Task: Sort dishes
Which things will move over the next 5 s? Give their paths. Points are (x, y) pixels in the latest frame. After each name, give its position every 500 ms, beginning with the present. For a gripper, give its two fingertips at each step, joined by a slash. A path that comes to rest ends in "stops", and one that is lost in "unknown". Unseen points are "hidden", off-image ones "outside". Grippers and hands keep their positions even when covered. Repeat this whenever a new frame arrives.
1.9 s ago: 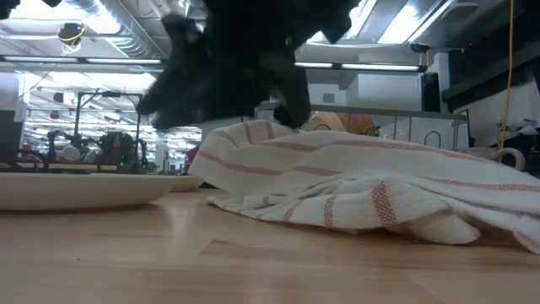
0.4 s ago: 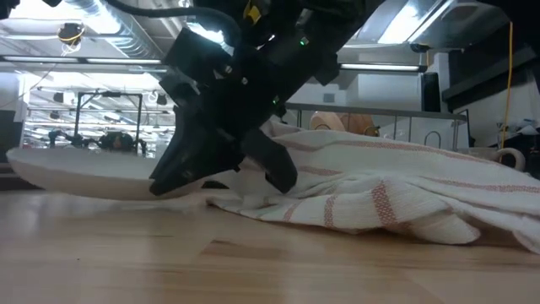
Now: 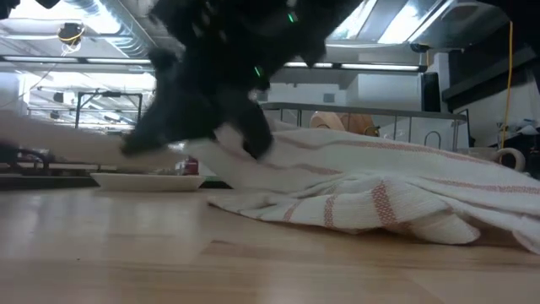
white plate: (83, 142) (99, 62) (154, 19) (226, 3) (266, 11) (278, 40) (266, 44) (289, 36) (323, 28) (356, 19) (371, 30)
robot's left gripper: outside outside outside (119, 25)/(110, 8) (153, 87)/(150, 73) (165, 134)/(166, 125) (182, 132)/(180, 120) (183, 130)/(181, 118) (183, 130)/(182, 117) stops
robot's right gripper: (124, 149)/(124, 149) (125, 51)/(124, 51) (177, 8)/(177, 8) outside outside (275, 5)/(275, 5) (259, 1)/(259, 1) (266, 18)/(266, 18) (315, 2)/(315, 2) outside outside

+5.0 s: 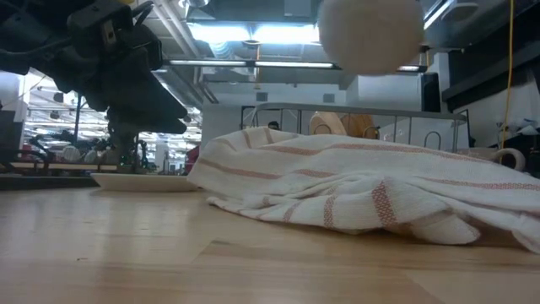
white plate: (371, 30) (316, 23) (291, 51) (291, 92) (291, 109) (294, 116) (292, 111) (292, 110) (295, 115) (299, 120) (300, 121)
robot's right gripper: outside outside (287, 14)/(287, 14) (282, 51)/(282, 52) (279, 76)/(279, 76) (282, 87)/(282, 87) (279, 73)/(279, 73) (280, 74)/(280, 74) (284, 81)/(284, 81) (285, 90)/(286, 92) (282, 88)/(288, 97)

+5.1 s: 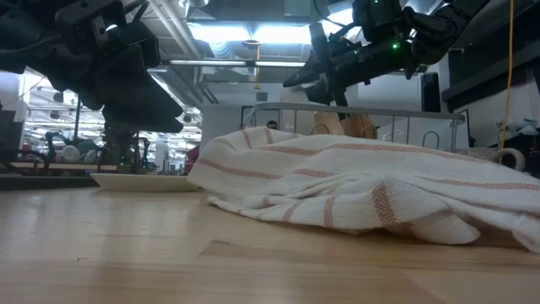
white plate: (300, 122) (301, 121) (311, 129) (314, 132) stops
robot's left gripper: (180, 126)/(178, 112) (180, 126)/(178, 112) (181, 125)/(180, 111) (182, 124)/(181, 111) (182, 124)/(181, 111) (188, 100)/(185, 86) (190, 61)/(191, 50) (161, 103)/(165, 98) (138, 142)/(141, 143) (140, 156)/(142, 159) (139, 164)/(140, 168)
robot's right gripper: (282, 87)/(287, 97) (286, 94)/(290, 104) (303, 97)/(308, 104) (298, 84)/(303, 92) (313, 107)/(318, 111) (322, 88)/(326, 91) (328, 66)/(330, 69) (305, 25)/(304, 30) (265, 52)/(266, 54) (258, 70)/(257, 71) (257, 67)/(256, 68)

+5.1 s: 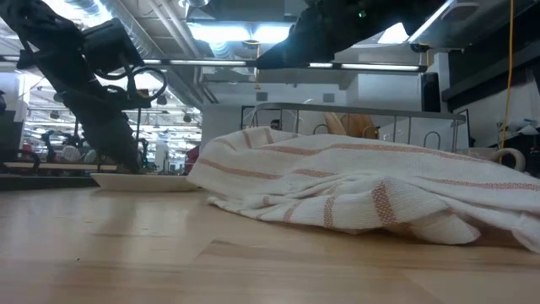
white shallow dish: (148, 182) (148, 182) (148, 182) (148, 182) (148, 182) (147, 183) (143, 183) (138, 184) stops
robot's left gripper: (139, 164)/(141, 168) (147, 160)/(148, 164) (146, 156)/(151, 162) (147, 162)/(148, 168) (142, 176)/(143, 186) (146, 178)/(146, 180) (149, 175)/(149, 175) (147, 173)/(147, 173) (166, 139)/(166, 139) (135, 156)/(135, 156) (128, 183)/(128, 183)
robot's right gripper: (256, 66)/(256, 68) (256, 66)/(255, 67) (256, 66)/(255, 67) (256, 65)/(255, 67) (256, 66)/(256, 68) (256, 66)/(256, 68) (256, 66)/(256, 68) (257, 67)/(256, 68) (255, 59)/(254, 60) (214, 74)/(214, 69) (183, 91)/(185, 82)

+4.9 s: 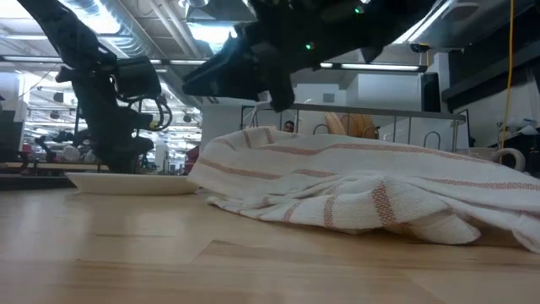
blue patterned plate: hidden (127, 157) (118, 155) (117, 154) (113, 155) (109, 155) (105, 156) (103, 157) (107, 161) (108, 163) (127, 167)
robot's left gripper: (128, 179)/(128, 179) (141, 190)/(141, 190) (143, 191)/(143, 191) (143, 191)/(143, 191) (144, 191)/(144, 191) (146, 191)/(146, 191) (146, 191)/(146, 191) (147, 191)/(147, 191) (146, 192)/(146, 192) (144, 193)/(144, 193) (143, 195)/(143, 195)
robot's right gripper: (184, 92)/(186, 85) (190, 116)/(190, 104) (188, 120)/(189, 109) (136, 112)/(140, 101) (122, 147)/(128, 137) (143, 158)/(148, 149) (139, 155)/(141, 152) (121, 153)/(123, 150) (116, 150)/(119, 147) (134, 151)/(137, 147) (130, 163)/(132, 159)

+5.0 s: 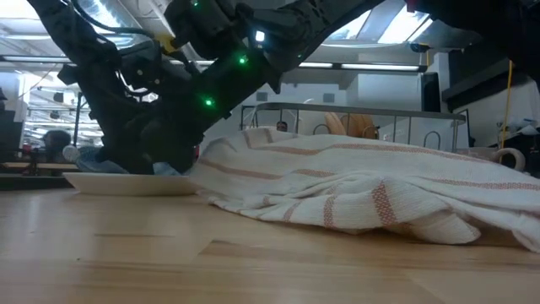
blue patterned plate: (127, 167) (127, 168) (113, 168) (107, 165) (111, 160) (112, 160) (113, 160) (113, 160) (112, 160) (105, 162) (86, 155)
white shallow dish: (133, 184) (125, 185) (102, 188) (83, 190) (72, 191) stops
robot's left gripper: (143, 195)/(143, 195) (130, 199)/(130, 199) (88, 205)/(88, 205) (27, 212)/(27, 212) (18, 213)/(18, 213) (20, 213)/(20, 213) (22, 213)/(22, 213) (23, 213)/(23, 213) (23, 213)/(23, 213) (19, 213)/(19, 213) (50, 122)/(50, 122)
robot's right gripper: (130, 163)/(132, 159) (121, 180)/(123, 176) (91, 181)/(93, 176) (103, 190)/(104, 184) (153, 177)/(149, 170) (163, 182)/(154, 171) (182, 150)/(168, 133) (183, 176)/(168, 157) (183, 173)/(172, 156) (171, 162)/(167, 156) (160, 153)/(159, 151)

